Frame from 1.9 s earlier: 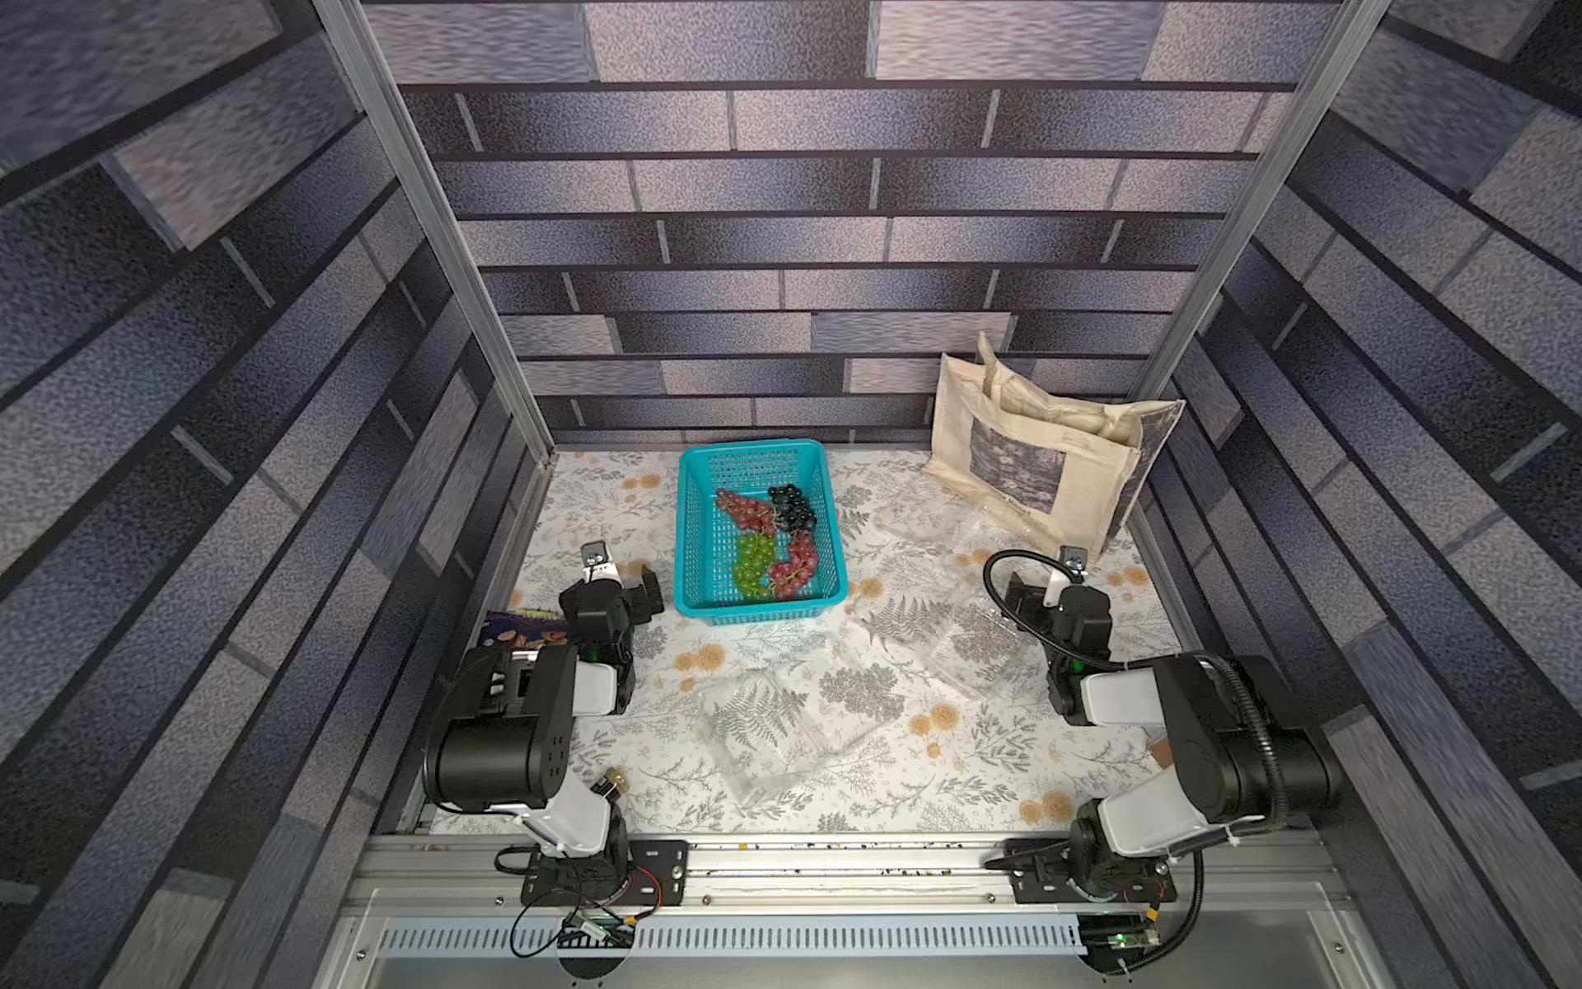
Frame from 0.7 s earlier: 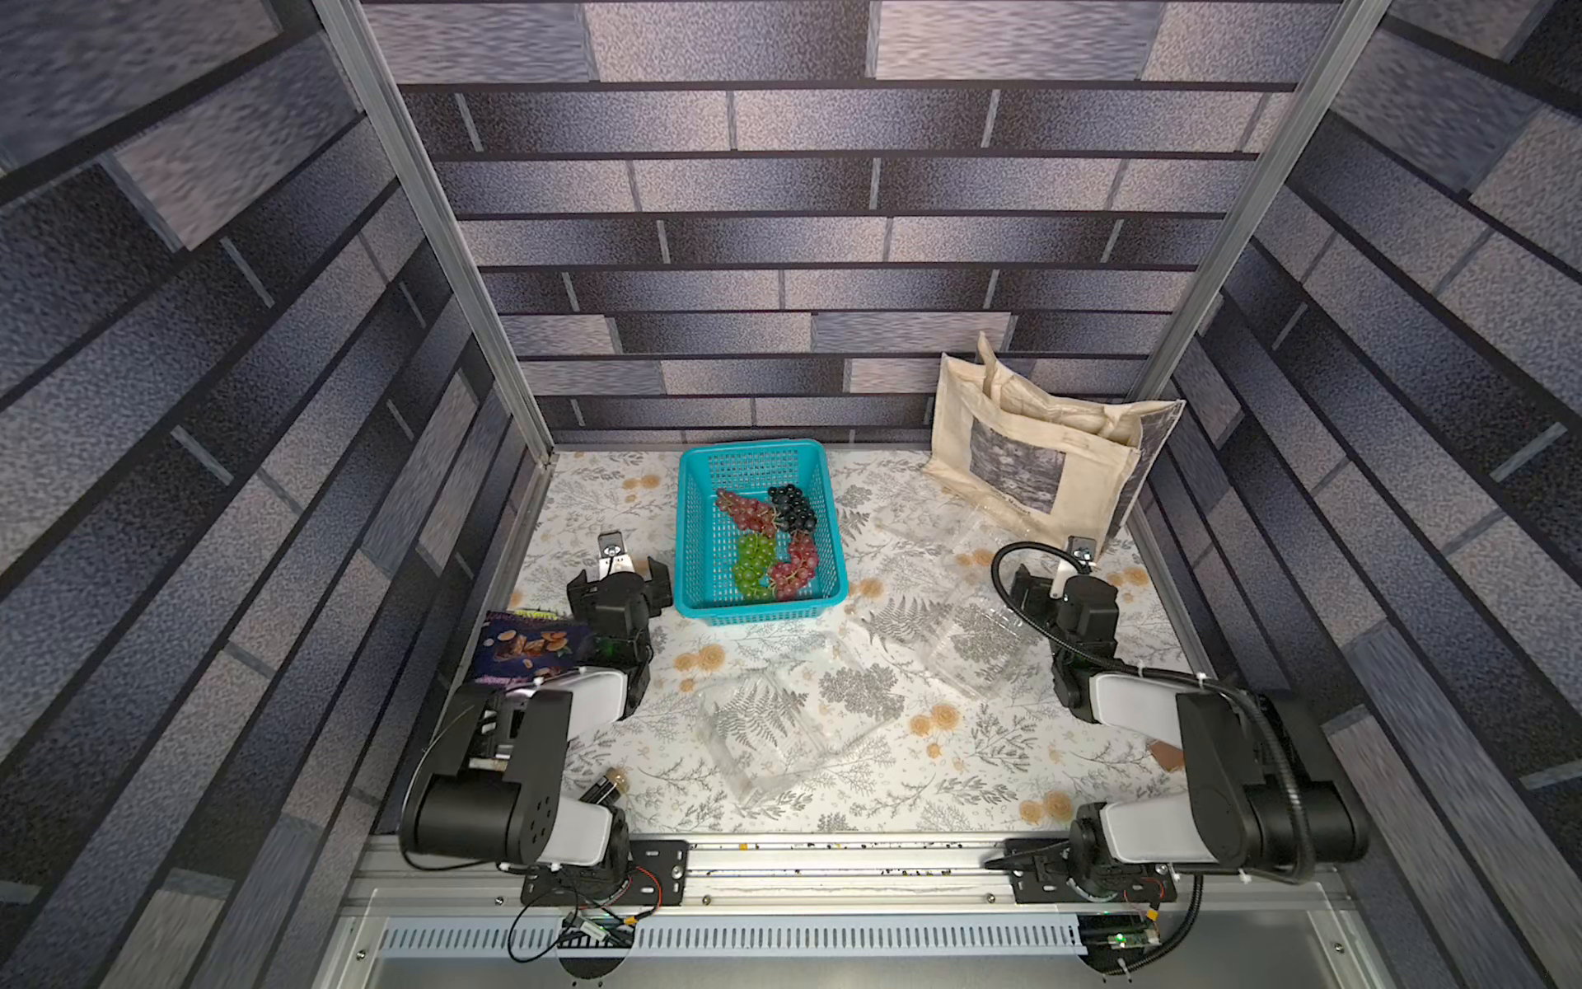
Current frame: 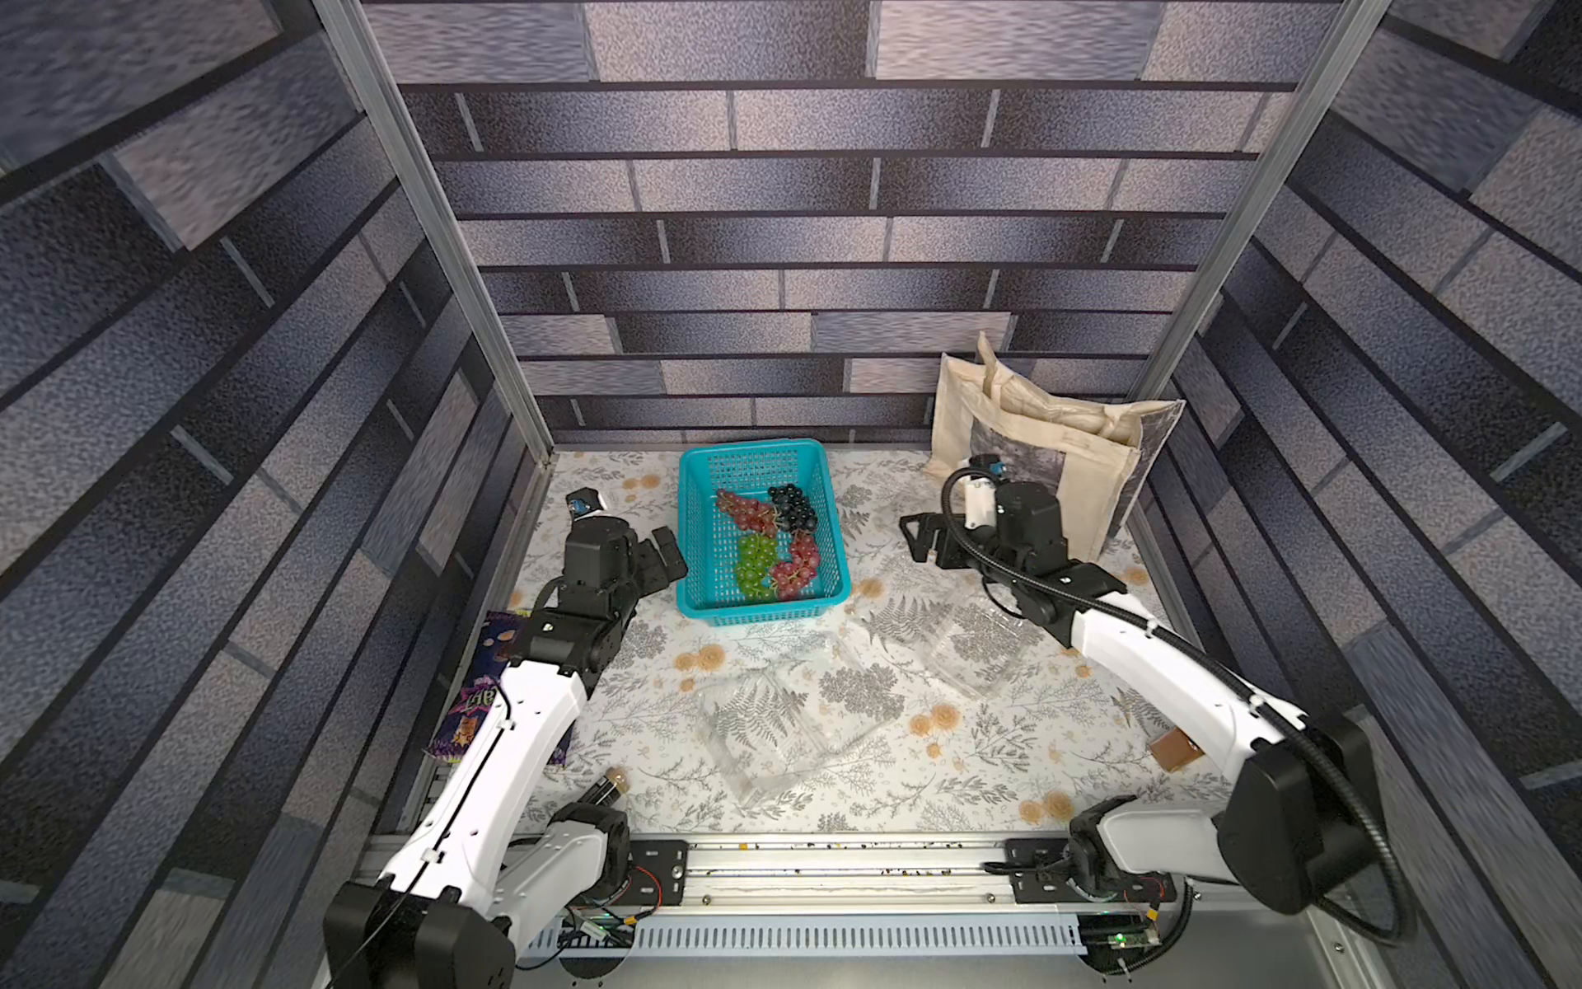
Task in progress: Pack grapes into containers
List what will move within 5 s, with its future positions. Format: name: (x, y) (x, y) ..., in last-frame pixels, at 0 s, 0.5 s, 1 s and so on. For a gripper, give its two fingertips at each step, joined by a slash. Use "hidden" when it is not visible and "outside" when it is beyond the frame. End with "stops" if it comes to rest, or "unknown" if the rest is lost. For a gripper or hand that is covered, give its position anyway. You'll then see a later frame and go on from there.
teal plastic basket: (761, 529) (735, 524) (719, 521) (719, 518) (719, 517) (719, 515) (721, 514) (723, 513) (724, 512) (723, 512) (690, 499)
red grape bunch: (747, 512) (734, 506) (726, 501) (723, 500) (722, 499) (723, 498) (726, 497) (728, 497) (729, 495) (728, 494) (707, 482)
green grape bunch: (754, 566) (731, 560) (715, 555) (710, 553) (707, 551) (708, 550) (712, 549) (716, 547) (717, 546) (715, 546) (685, 532)
dark red grape bunch: (796, 569) (768, 567) (750, 566) (748, 564) (747, 564) (747, 561) (749, 559) (753, 557) (754, 556) (751, 556) (714, 546)
clear plastic clamshell container: (786, 722) (786, 722) (786, 722) (786, 722) (786, 722) (786, 722) (786, 713) (789, 675) (788, 654) stops
robot's left gripper: (612, 562)/(674, 538) (620, 604)/(676, 570) (623, 618)/(675, 580) (646, 631)/(694, 592) (654, 608)/(701, 569) (628, 585)/(670, 543) (622, 576)/(664, 532) (624, 582)/(668, 539) (630, 590)/(673, 547) (624, 600)/(667, 556) (613, 620)/(655, 573)
robot's right gripper: (904, 521)/(956, 522) (792, 581)/(840, 581) (729, 561)/(779, 563) (800, 552)/(858, 537) (808, 654)/(859, 633) (766, 710)/(819, 686) (762, 685)/(821, 671) (787, 640)/(845, 631) (788, 599)/(847, 588) (740, 560)/(795, 556) (691, 543)/(741, 549)

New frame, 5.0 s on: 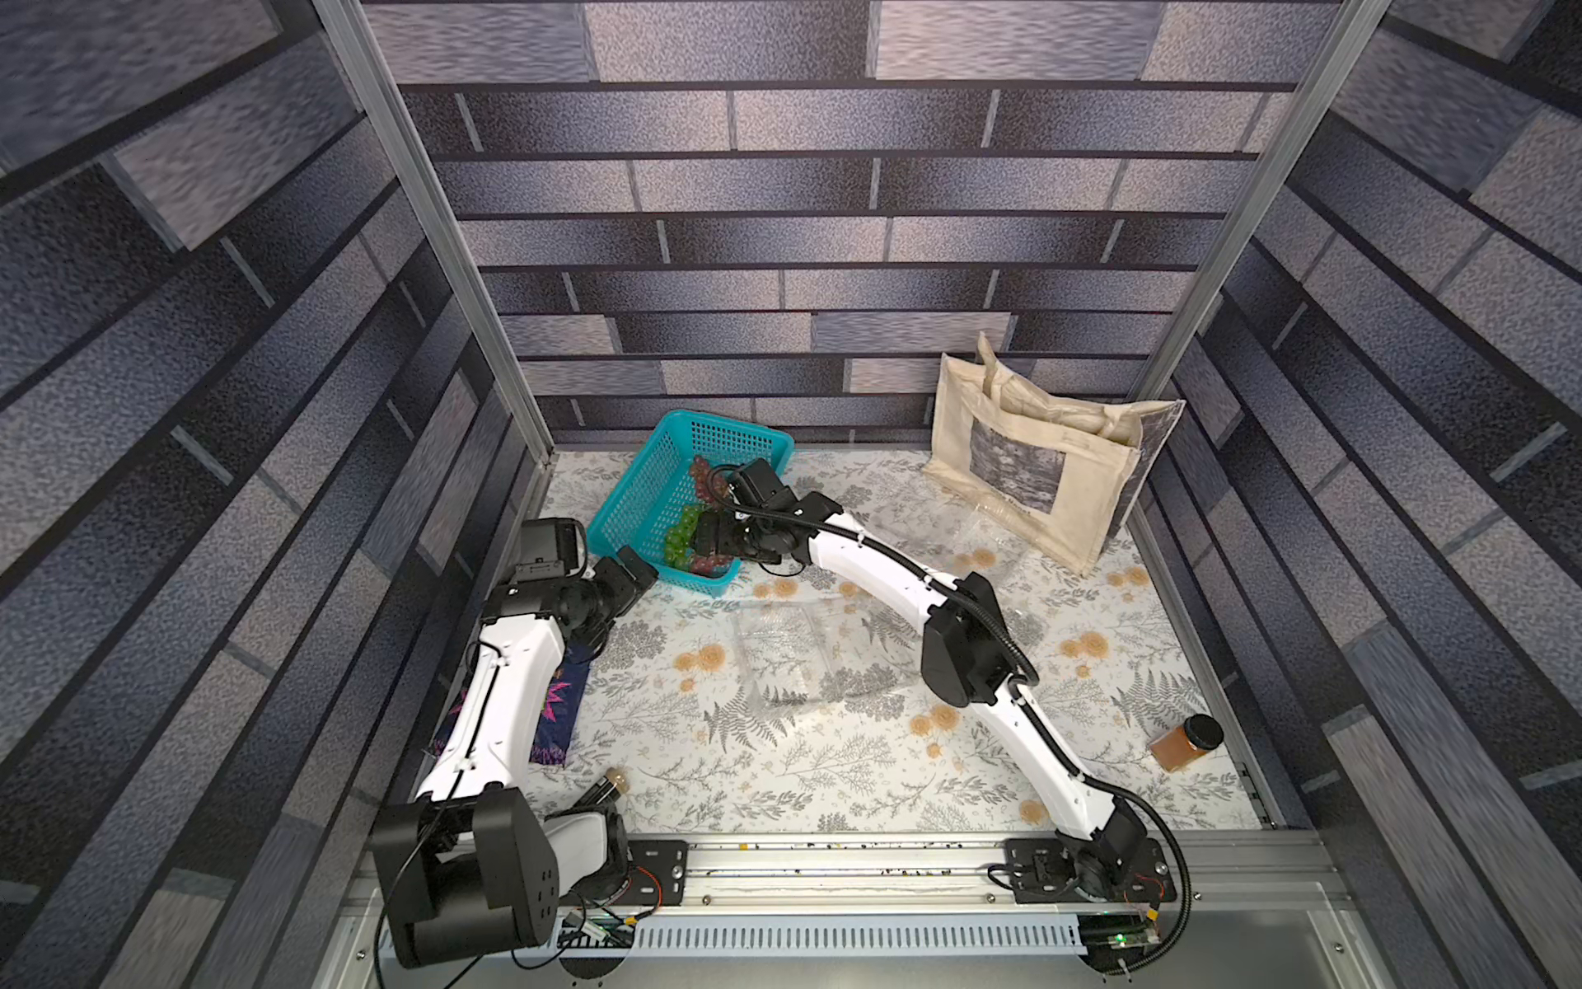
robot's left gripper: (613, 620)/(655, 573) (609, 601)/(653, 555) (661, 503)/(713, 478) (688, 497)/(728, 480) (702, 506)/(728, 495) (711, 507)/(726, 500) (713, 503)/(725, 497) (718, 500)/(727, 495) stops
robot's right gripper: (691, 543)/(741, 549) (734, 548)/(787, 549) (816, 526)/(873, 522) (813, 540)/(869, 534) (813, 547)/(869, 541) (816, 556)/(871, 549) stops

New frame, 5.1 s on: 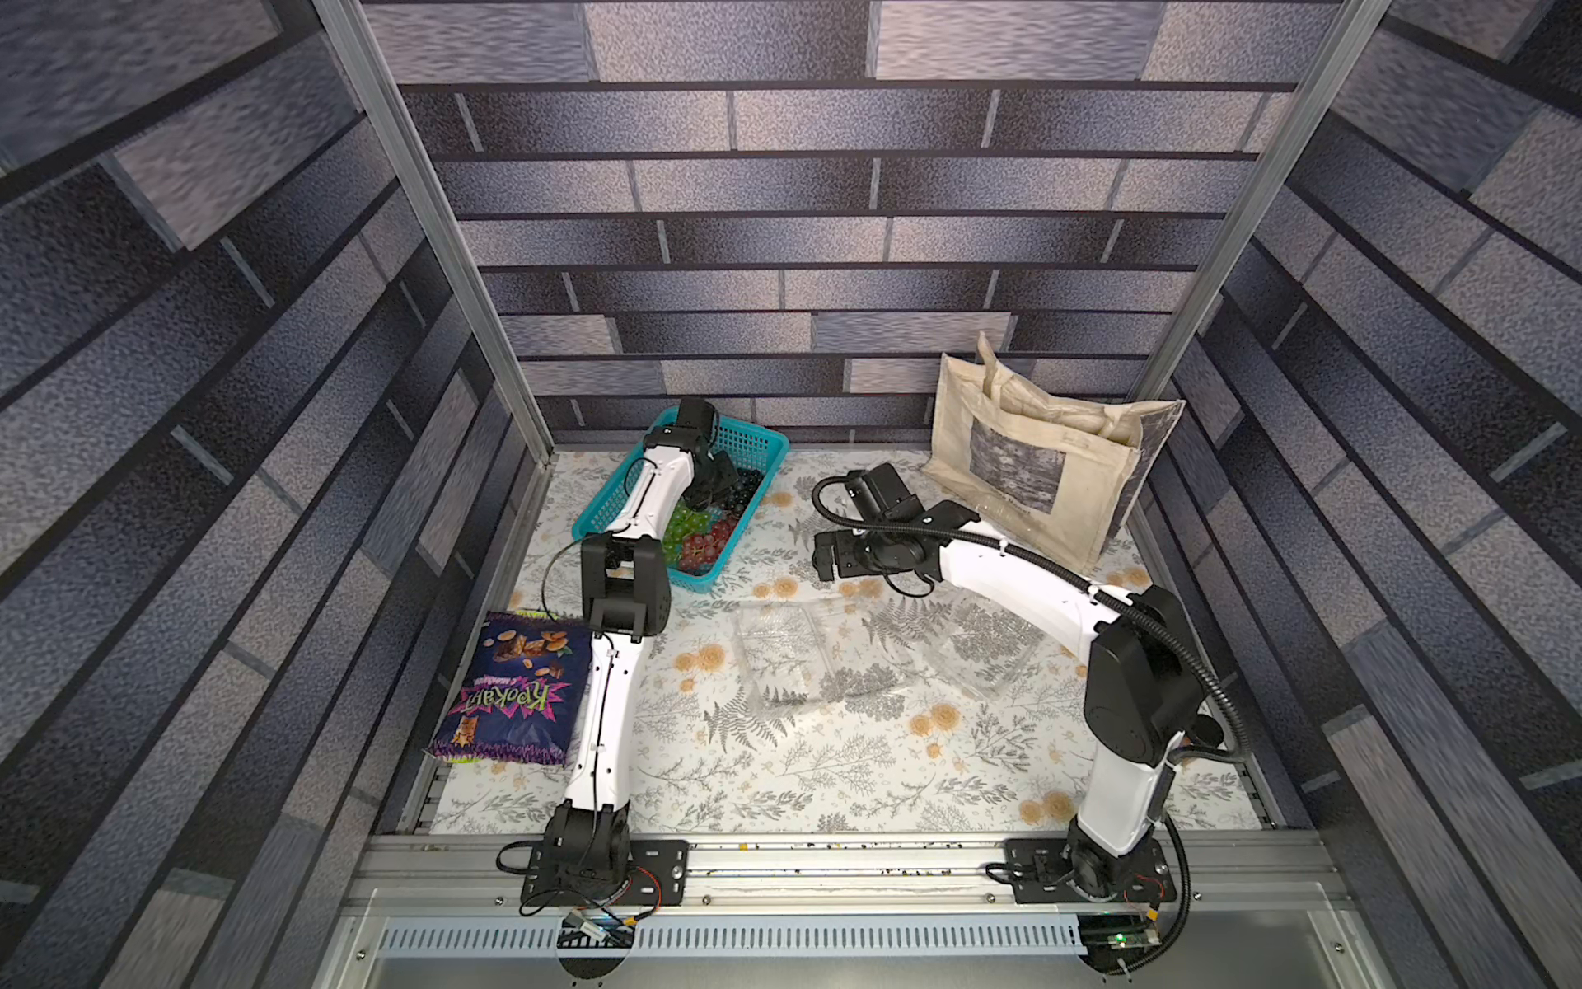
red grape bunch: (704, 480) (704, 480) (709, 467) (732, 445) (783, 532) (781, 604) (781, 653) stops
robot's left gripper: (724, 494)/(726, 493) (710, 480)/(712, 479) (709, 450)/(711, 449) (725, 425)/(727, 424) (768, 508)/(771, 507) (773, 589)/(775, 588) (772, 642)/(775, 642) (771, 645)/(773, 644) (774, 642)/(780, 640) (763, 653)/(784, 646) (747, 650)/(798, 633)
robot's right gripper: (816, 560)/(871, 554) (816, 560)/(872, 555) (820, 566)/(876, 561) (837, 583)/(894, 579) (857, 605)/(914, 601) (858, 630)/(916, 623) (850, 655)/(908, 640) stops

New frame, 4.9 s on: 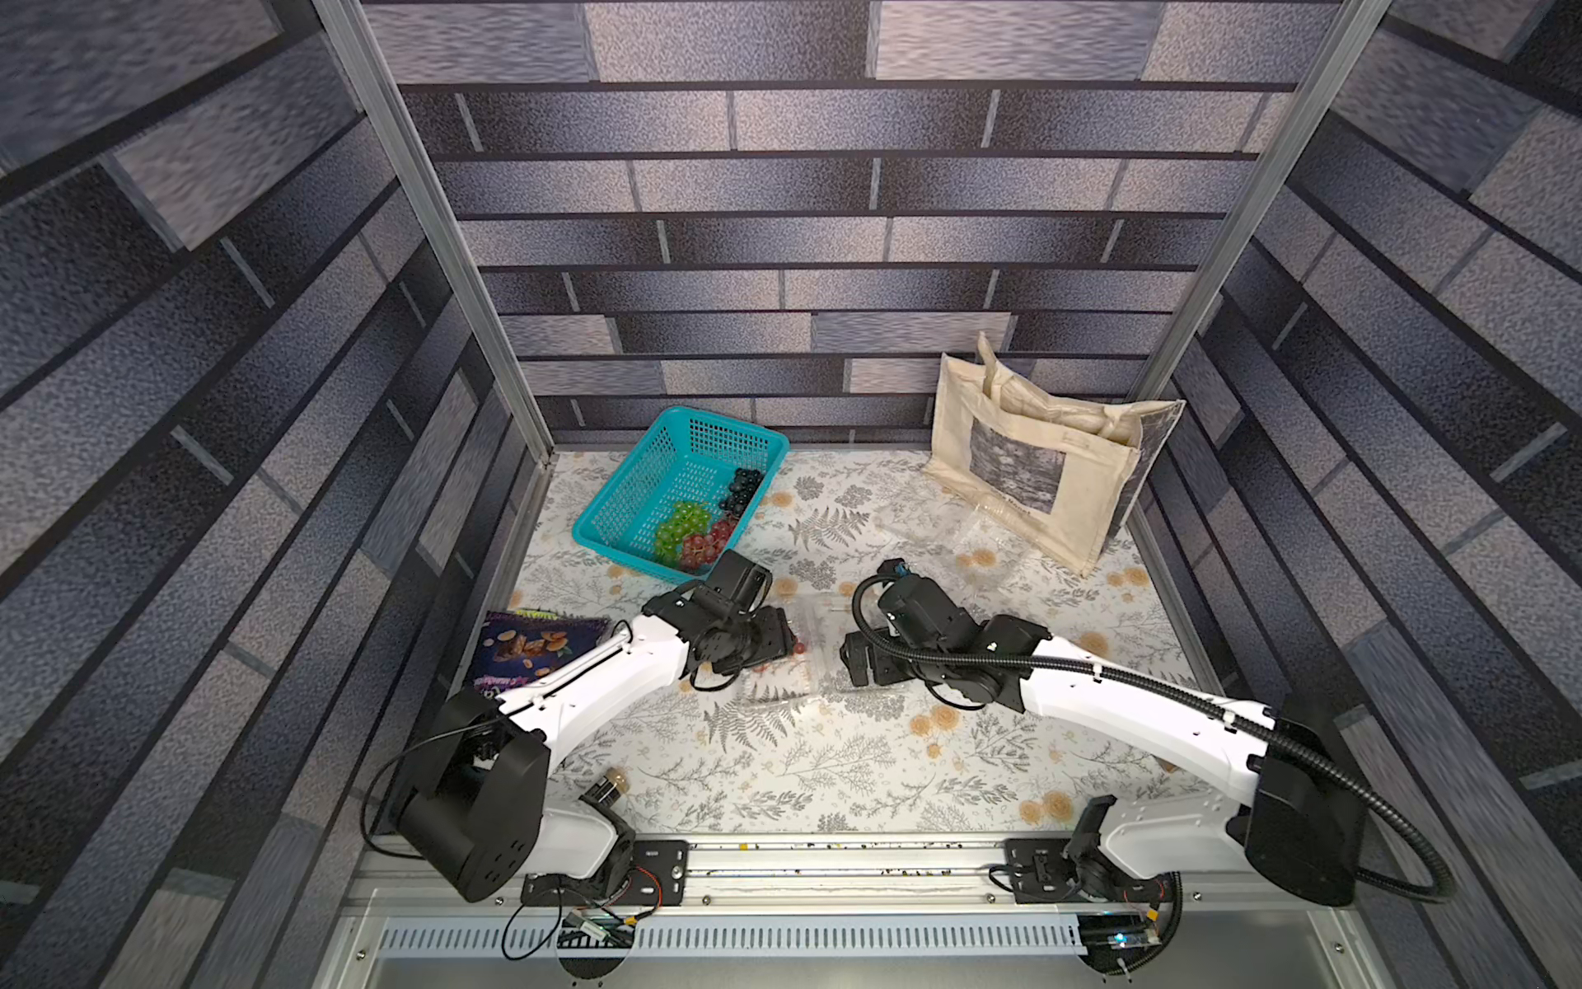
robot's left gripper: (755, 654)/(793, 641) (726, 626)/(780, 601) (694, 607)/(746, 577) (693, 633)/(744, 603) stops
robot's right gripper: (841, 654)/(900, 642) (831, 666)/(891, 659) (789, 697)/(851, 691) (795, 694)/(859, 693) (807, 671)/(869, 676) (815, 632)/(875, 635) (822, 627)/(884, 634) (808, 673)/(862, 687) (827, 678)/(859, 688) (848, 647)/(859, 649) (839, 614)/(841, 614)

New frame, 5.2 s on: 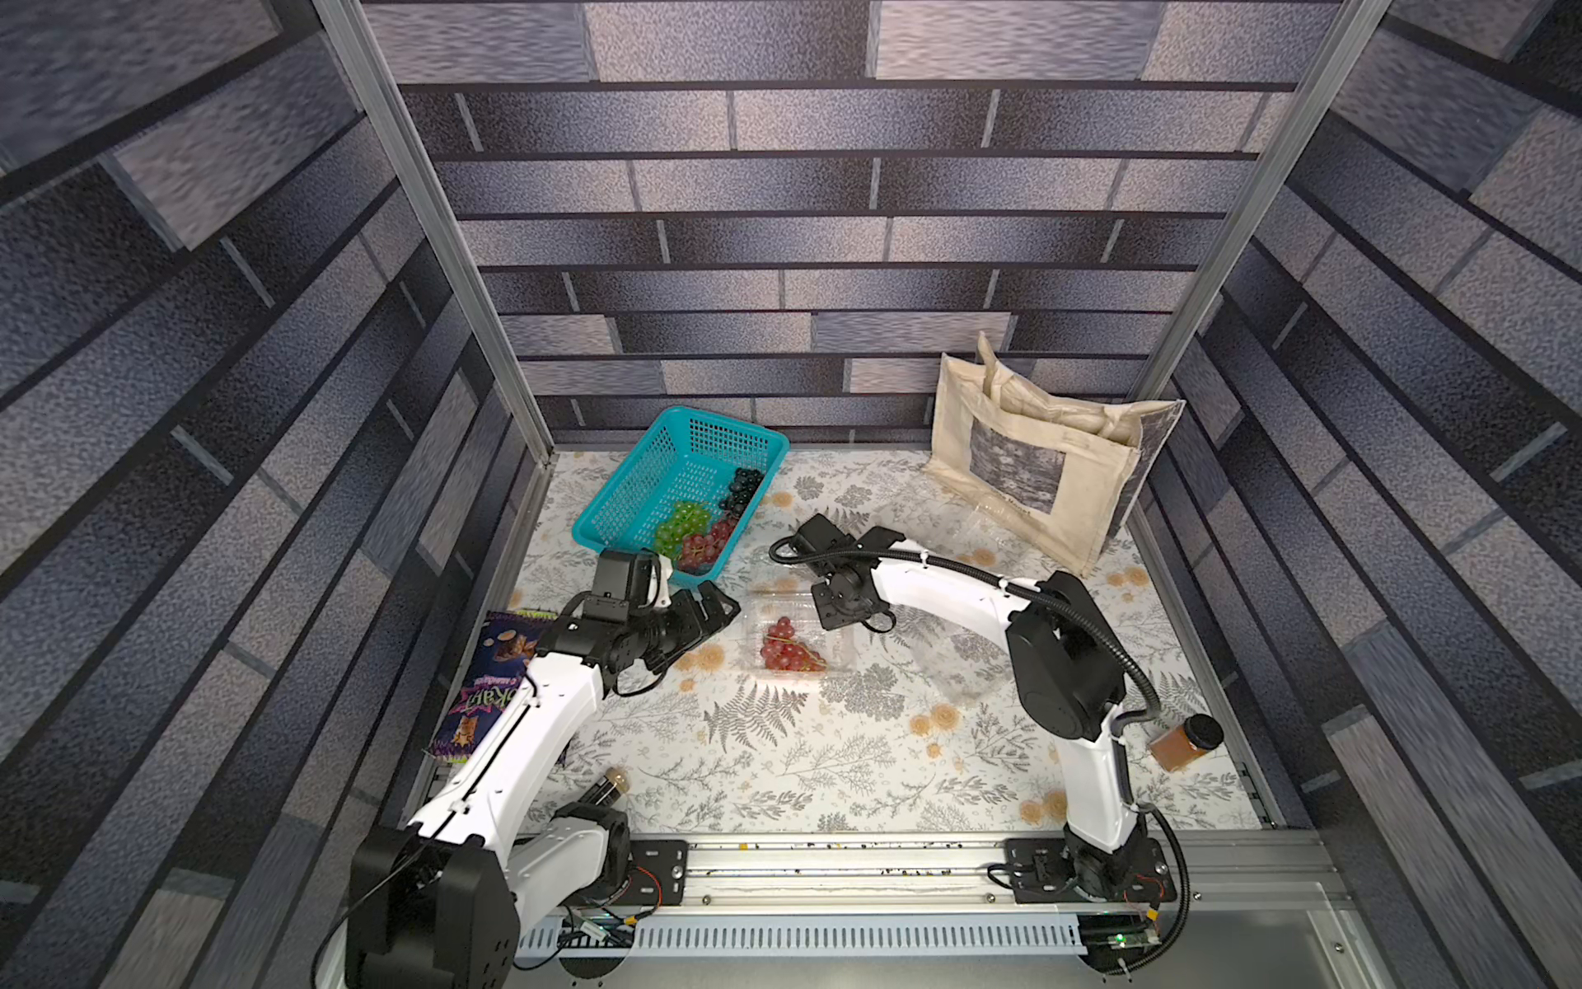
robot's left gripper: (692, 642)/(738, 609) (670, 607)/(715, 569) (641, 543)/(690, 505) (652, 510)/(702, 486) (672, 490)/(722, 478) (655, 518)/(707, 508) (628, 523)/(682, 517) (670, 474)/(724, 469) (669, 486)/(710, 481) (682, 493)/(713, 490) (672, 496)/(703, 493)
robot's right gripper: (845, 610)/(849, 609) (836, 616)/(879, 601) (800, 581)/(855, 558) (793, 553)/(846, 532) (791, 551)/(845, 535) (791, 558)/(845, 545) (792, 563)/(845, 550) (793, 565)/(846, 552) (785, 553)/(836, 541) (767, 537)/(814, 525) (759, 531)/(805, 520)

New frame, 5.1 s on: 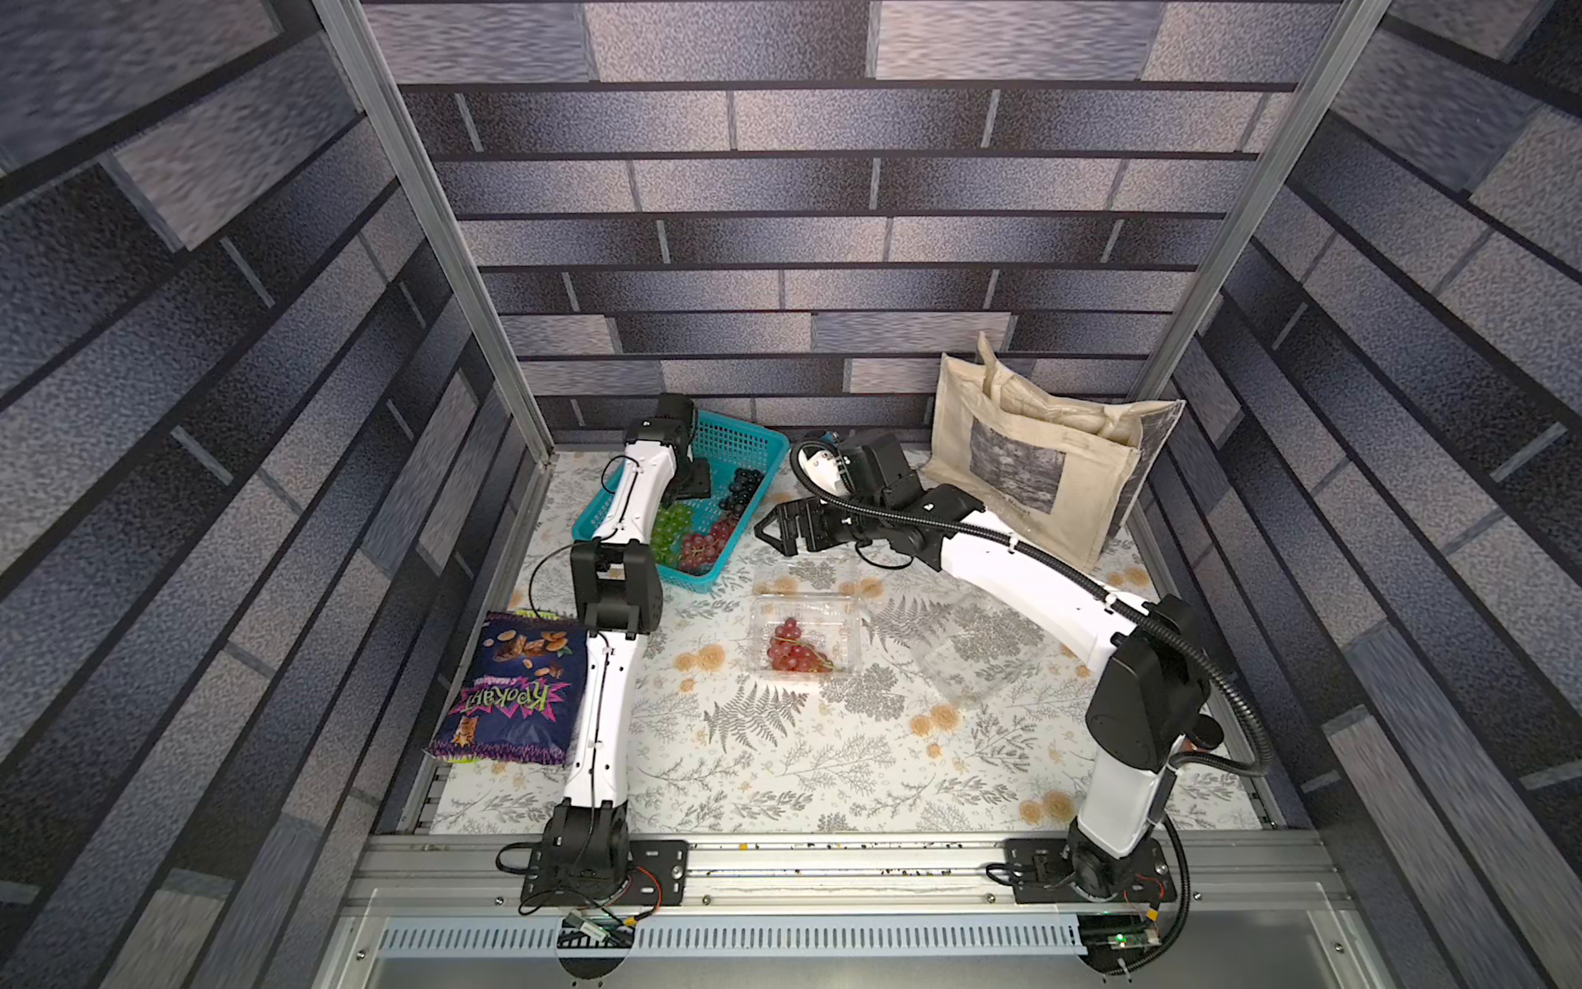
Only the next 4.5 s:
green grape bunch: (667, 532) (667, 532) (667, 532) (667, 532) (666, 530) (665, 505) (687, 469) (742, 497) (803, 596) (823, 626)
robot's left gripper: (670, 496)/(700, 493) (671, 497)/(694, 495) (674, 502)/(693, 500) (676, 510)/(686, 509) (674, 510)/(676, 509) (657, 457)/(659, 456) (671, 419)/(674, 418) (754, 444)/(757, 444) (803, 555)/(806, 555) (833, 601)/(836, 601)
robot's right gripper: (757, 531)/(803, 519) (754, 532)/(800, 521) (754, 532)/(800, 521) (753, 531)/(800, 520) (753, 530)/(799, 519) (755, 538)/(801, 528) (771, 548)/(818, 537) (813, 576)/(865, 564) (857, 638)/(910, 623) (875, 658)/(928, 647)

